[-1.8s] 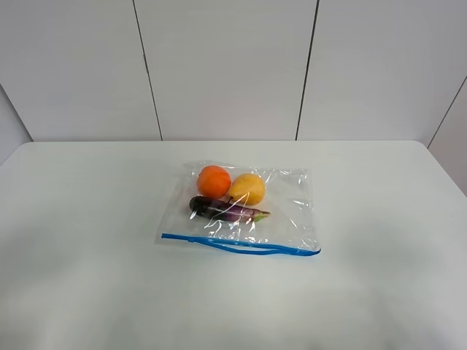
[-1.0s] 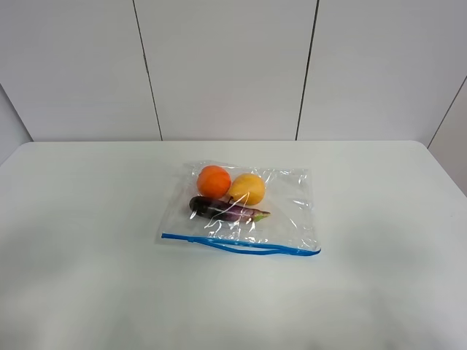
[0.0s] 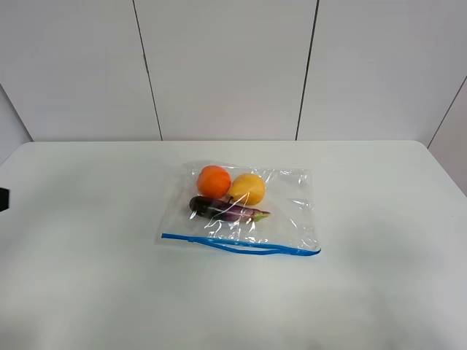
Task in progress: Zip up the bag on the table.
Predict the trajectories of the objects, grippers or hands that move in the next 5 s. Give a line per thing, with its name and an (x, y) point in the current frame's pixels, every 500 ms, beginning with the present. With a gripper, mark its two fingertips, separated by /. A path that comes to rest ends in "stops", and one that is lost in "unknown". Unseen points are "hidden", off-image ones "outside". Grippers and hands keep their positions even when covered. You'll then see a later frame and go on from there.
left gripper: (9, 198)/(0, 204) (108, 189)/(60, 193) (145, 208)/(108, 216) (171, 220)/(142, 233) (182, 215)/(158, 232) (185, 212)/(161, 229) (186, 218)/(162, 237) (188, 221)/(166, 241) (190, 223)/(169, 243) (187, 227)/(171, 242) (186, 230)/(172, 242)

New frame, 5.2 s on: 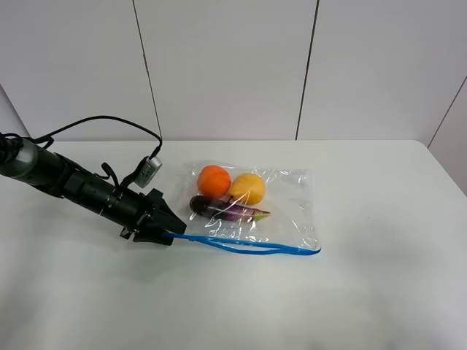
clear zip bag with blue zipper: (242, 209) (245, 207) (251, 194) (246, 184) (239, 176) (237, 171) stops
orange: (214, 182) (215, 182) (214, 179) (209, 176) (204, 172) stops
yellow pear: (247, 190) (249, 188) (252, 182) (248, 175) (243, 171) stops
purple eggplant: (226, 210) (229, 207) (231, 197) (227, 188) (222, 180) (219, 175) stops
left gripper: (185, 230)/(172, 241) (186, 226)/(181, 232) (191, 197)/(189, 205) (184, 176)/(183, 183) (174, 158)/(174, 165) (171, 148)/(171, 154) stops
right gripper: outside outside outside outside (293, 117)/(301, 126) (208, 148)/(217, 154) (178, 169)/(186, 175) (166, 173)/(174, 178) stops

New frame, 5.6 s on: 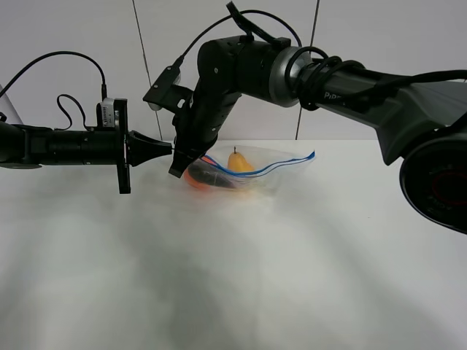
clear zip bag with blue zipper: (236, 170) (234, 175) (228, 180) (213, 177) (196, 160) (198, 163) (199, 158) (197, 172) (210, 182) (223, 192) (228, 196)
orange: (201, 173) (200, 180) (196, 179) (185, 191) (177, 174) (174, 184) (177, 180) (165, 183) (184, 180) (204, 177) (211, 176)
yellow pear: (240, 172) (241, 182) (235, 189) (222, 198) (215, 174) (213, 184) (216, 177) (201, 189) (221, 190) (240, 192) (247, 192)
purple eggplant: (217, 176) (220, 179) (213, 180) (202, 181) (193, 165) (191, 169) (193, 165) (181, 175) (197, 182) (213, 190) (219, 192)
left gripper: (172, 145)/(172, 152) (165, 137)/(165, 143) (152, 134)/(153, 140) (136, 131)/(136, 137) (117, 128)/(118, 135) (117, 128)/(118, 135) (117, 128)/(118, 134) (117, 129)/(118, 135) (130, 146)/(130, 152) (143, 162)/(143, 169) (148, 168)/(147, 175)
right gripper: (171, 171)/(179, 176) (173, 164)/(182, 169) (188, 161)/(196, 164) (201, 154)/(209, 159) (230, 134)/(239, 139) (240, 128)/(248, 132) (250, 117)/(261, 122) (252, 128)/(261, 132) (308, 103)/(337, 106) (364, 78)/(413, 80) (419, 101)/(462, 105)

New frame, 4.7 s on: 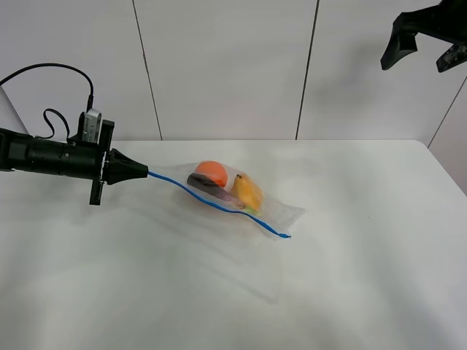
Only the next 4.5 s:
clear zip bag with blue zipper: (228, 195) (227, 199) (222, 214) (218, 225) stops
orange: (211, 176) (210, 177) (205, 181) (202, 185) stops
yellow pear: (247, 192) (246, 193) (241, 197) (234, 202) (230, 203) stops
purple eggplant: (219, 192) (218, 195) (213, 207) (208, 216) (204, 222) stops
left gripper: (148, 168)/(147, 175) (149, 167)/(145, 180) (146, 161)/(126, 195) (102, 157)/(70, 174) (25, 166)/(0, 177) (1, 198)/(0, 208) outside outside outside outside
right gripper: (384, 69)/(440, 71) (435, 136)/(466, 140) (464, 246)/(466, 252) outside outside outside outside outside outside outside

